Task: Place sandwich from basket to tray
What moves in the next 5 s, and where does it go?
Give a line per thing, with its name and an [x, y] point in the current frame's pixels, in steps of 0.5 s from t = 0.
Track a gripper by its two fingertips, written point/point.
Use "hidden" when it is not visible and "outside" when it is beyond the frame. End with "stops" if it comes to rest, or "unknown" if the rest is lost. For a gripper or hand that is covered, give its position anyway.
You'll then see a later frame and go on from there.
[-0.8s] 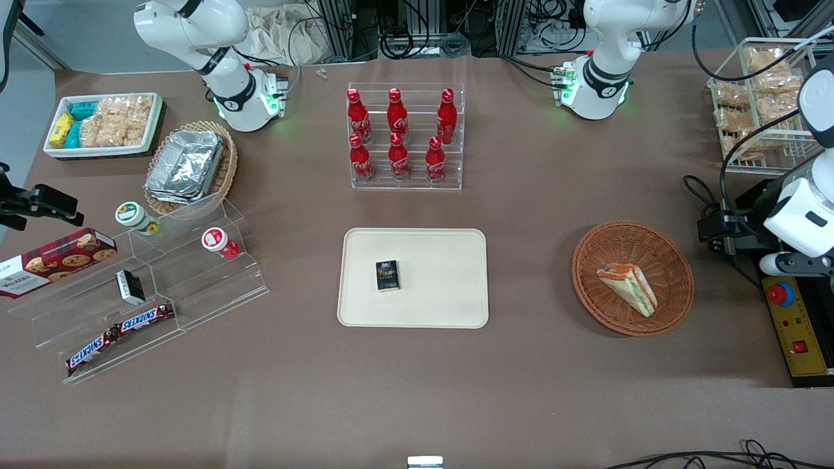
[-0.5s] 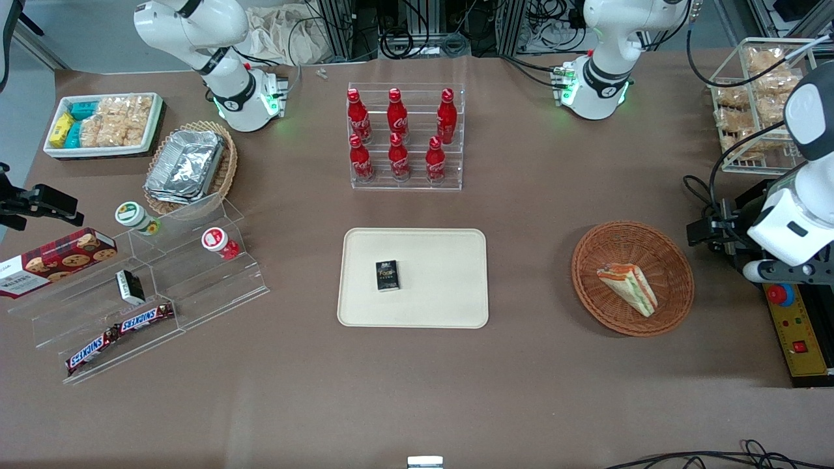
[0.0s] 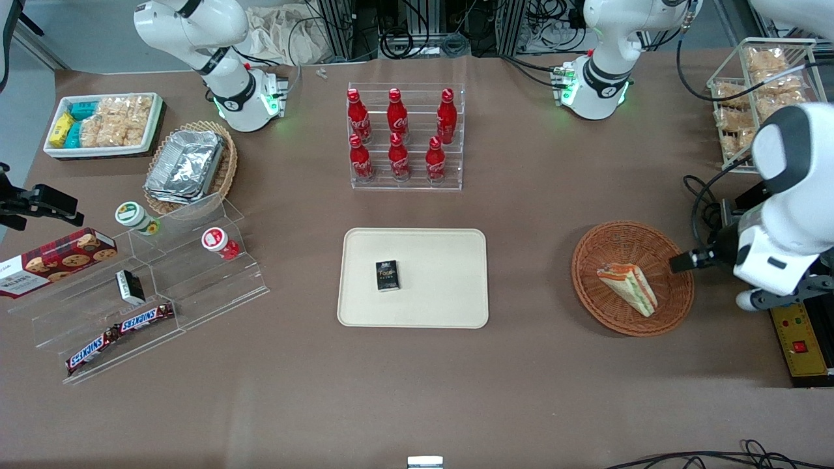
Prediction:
wrapped triangular sandwich: [629, 287] [629, 287] [629, 287] [629, 287] [629, 287] [629, 287] [629, 287] [620, 270] [612, 258] hidden hidden
gripper: [677, 274]/[721, 263] [630, 294]/[654, 265] [623, 306]/[643, 276] [624, 304]/[644, 275] [639, 303]/[660, 273] [632, 297]/[652, 269] [627, 296]/[639, 280] [634, 278]/[643, 269] [550, 258]/[558, 255] [467, 283]/[474, 281] [456, 285]/[463, 284]

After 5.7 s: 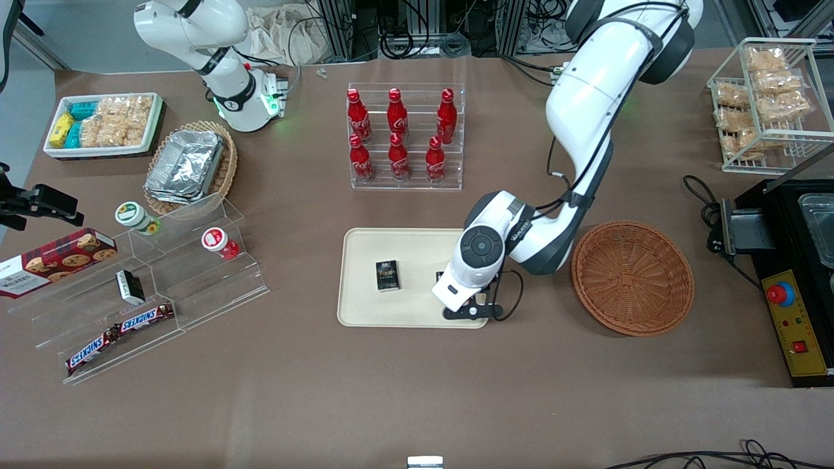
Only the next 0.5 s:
gripper: [453, 290]/[476, 288] [517, 270]/[563, 265]

